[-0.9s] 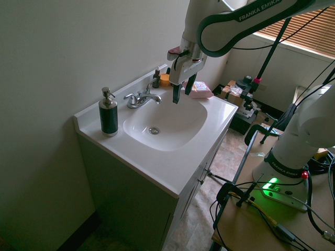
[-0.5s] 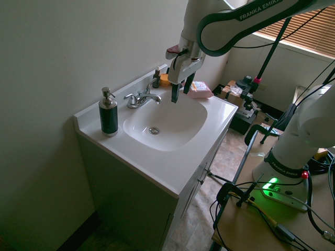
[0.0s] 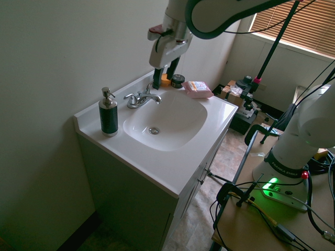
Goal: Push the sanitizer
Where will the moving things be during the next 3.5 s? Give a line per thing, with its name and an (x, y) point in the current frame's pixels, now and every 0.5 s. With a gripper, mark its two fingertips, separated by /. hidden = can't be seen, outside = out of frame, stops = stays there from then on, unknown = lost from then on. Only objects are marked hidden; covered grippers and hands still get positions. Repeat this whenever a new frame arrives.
robot gripper: (156, 88)/(169, 79) (117, 79)/(130, 70) (108, 80)/(117, 76) (107, 86)/(112, 83) (110, 91)/(111, 90) (109, 92)/(110, 91) (115, 84)/(117, 83) (129, 74)/(133, 72)

